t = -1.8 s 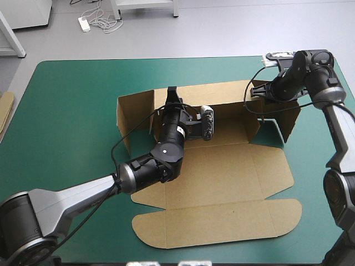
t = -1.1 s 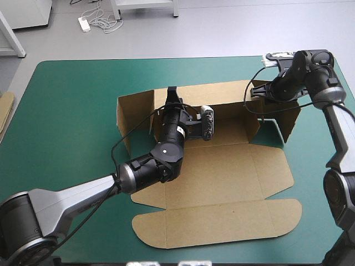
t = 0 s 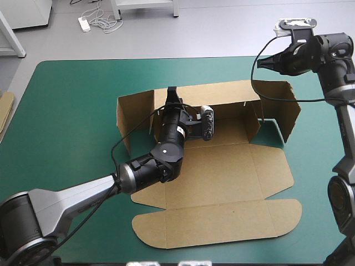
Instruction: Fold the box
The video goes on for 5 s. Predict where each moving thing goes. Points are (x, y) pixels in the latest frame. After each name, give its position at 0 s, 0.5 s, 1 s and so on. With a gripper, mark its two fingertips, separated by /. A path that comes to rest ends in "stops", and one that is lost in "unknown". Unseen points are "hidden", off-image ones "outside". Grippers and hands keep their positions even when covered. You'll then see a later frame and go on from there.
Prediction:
brown cardboard box: (212, 163) (211, 163) (210, 164) (208, 164) (206, 163) (204, 163) stops
left gripper: (172, 88)/(172, 95) (172, 88)/(172, 95) (172, 88)/(172, 95) (171, 88)/(171, 95) (168, 88)/(168, 95) (167, 88)/(168, 95) (167, 87)/(168, 95) (167, 87)/(168, 95) (166, 87)/(167, 95) (164, 88)/(164, 96) (161, 88)/(163, 97)
right gripper: (277, 68)/(282, 69) (273, 79)/(277, 80) (267, 87)/(272, 89) (268, 93)/(273, 94) (258, 111)/(262, 114) (248, 125)/(252, 128) (241, 125)/(245, 129) (233, 121)/(238, 125) (229, 118)/(234, 122) (231, 117)/(238, 120) (232, 115)/(241, 117)

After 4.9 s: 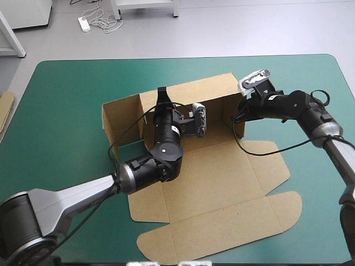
brown cardboard box: (202, 165) (203, 165) (204, 165) (204, 165) (200, 166) (214, 167) (215, 175) (212, 172) (212, 171) (211, 171) (211, 163)
left gripper: (161, 88)/(163, 96) (159, 86)/(166, 106) (157, 84)/(169, 116) (133, 71)/(127, 83) (75, 60)/(71, 68) (71, 61)/(68, 69) (74, 62)/(71, 70) (79, 65)/(76, 73) stops
right gripper: (232, 115)/(241, 117) (232, 115)/(241, 117) (232, 115)/(241, 117) (232, 114)/(241, 117) (231, 109)/(239, 112) (248, 103)/(258, 105) (243, 106)/(255, 109) (241, 104)/(261, 103) (242, 108)/(260, 107) (242, 112)/(260, 111) (243, 105)/(257, 103)

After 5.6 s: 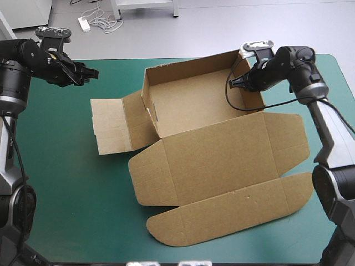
brown cardboard box: (210, 149) (232, 130) (228, 124) (228, 121) (231, 120) (235, 120) (234, 121) (225, 128) (214, 138) (204, 149) (201, 163)
left gripper: (81, 65)/(78, 73) (63, 58)/(60, 64) (102, 71)/(101, 75) (126, 68)/(126, 72) (143, 57)/(143, 61) (162, 56)/(162, 60) (171, 54)/(171, 58) (166, 64)/(163, 67) (158, 78)/(151, 81) (151, 93)/(142, 94) (152, 108)/(143, 109)
right gripper: (243, 89)/(252, 89) (277, 68)/(286, 67) (282, 64)/(292, 62) (280, 61)/(290, 60) (274, 59)/(284, 58) (272, 59)/(282, 58) (271, 61)/(280, 60) (262, 68)/(271, 67) (251, 76)/(259, 75) (240, 86)/(248, 85) (233, 104)/(241, 103)

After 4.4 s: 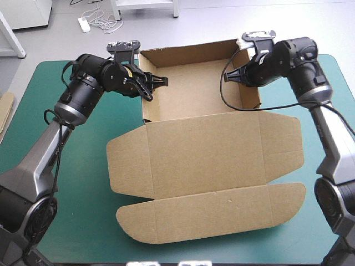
brown cardboard box: (205, 146) (201, 160) (198, 172) (196, 171) (195, 170) (193, 170) (192, 169) (192, 168) (194, 169) (209, 172) (248, 162)
left gripper: (151, 90)/(141, 91) (152, 106)/(142, 107) (152, 118)/(143, 119) (153, 119)/(141, 120) (154, 113)/(132, 114) (141, 87)/(119, 90) (128, 60)/(107, 66) (30, 97)/(19, 100) outside outside (12, 166)/(8, 165)
right gripper: (241, 83)/(250, 82) (234, 101)/(242, 100) (229, 115)/(236, 114) (227, 116)/(238, 114) (224, 115)/(245, 112) (228, 108)/(249, 104) (231, 100)/(253, 96) (232, 110)/(254, 106) (226, 118)/(245, 115) (237, 114)/(245, 113) (288, 111)/(296, 111)

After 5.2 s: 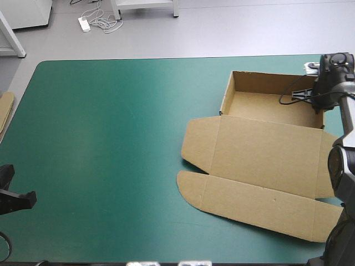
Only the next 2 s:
brown cardboard box: (268, 157) (295, 157) (297, 157) stops
left gripper: (12, 166)/(8, 165) (16, 167)/(12, 167) (23, 159)/(18, 159) (30, 152)/(25, 151) (52, 151)/(47, 150)
right gripper: (316, 111)/(324, 111) (354, 120)/(354, 121) (343, 115)/(351, 114) (332, 109)/(348, 108) (307, 136)/(328, 133)

